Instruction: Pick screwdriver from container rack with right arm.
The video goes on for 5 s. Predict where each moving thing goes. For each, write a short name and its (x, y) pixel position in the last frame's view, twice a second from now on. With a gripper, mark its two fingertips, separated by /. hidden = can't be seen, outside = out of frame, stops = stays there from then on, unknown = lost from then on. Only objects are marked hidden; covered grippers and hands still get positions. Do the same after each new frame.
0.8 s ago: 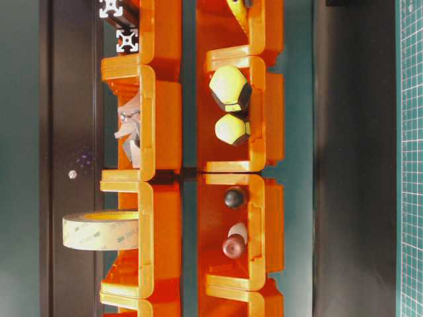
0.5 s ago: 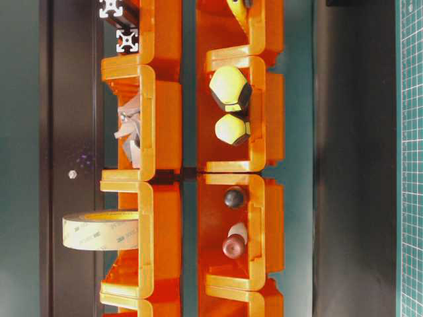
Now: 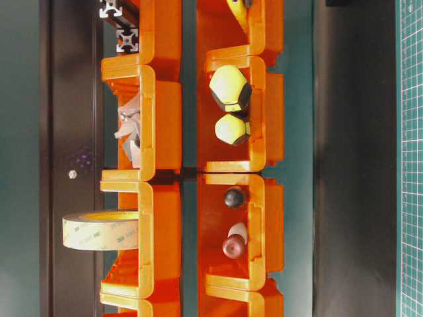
large yellow and black screwdriver: (231, 90) (231, 90) (231, 90) (231, 90) (231, 90) (231, 90) (226, 90) (205, 88) (201, 61) (177, 34) (192, 46)
black robot gripper: outside (87, 46)/(131, 29) outside outside (198, 87)/(268, 75) (202, 96)/(267, 87) (204, 103)/(258, 98) (194, 94)/(229, 92) (189, 66)/(225, 60) (177, 37)/(213, 24) outside

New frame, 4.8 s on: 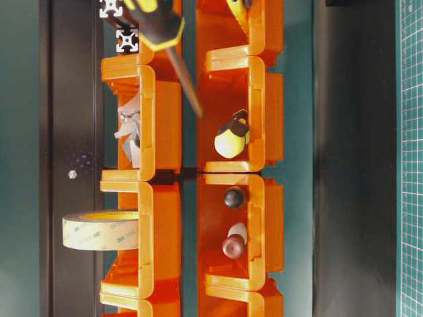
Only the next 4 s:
large yellow and black screwdriver: (161, 33) (243, 68) (326, 103) (393, 131) hidden hidden hidden hidden hidden
black robot gripper: outside outside outside (374, 148)/(422, 129) outside outside outside (422, 114)/(422, 99) (322, 62)/(327, 50)

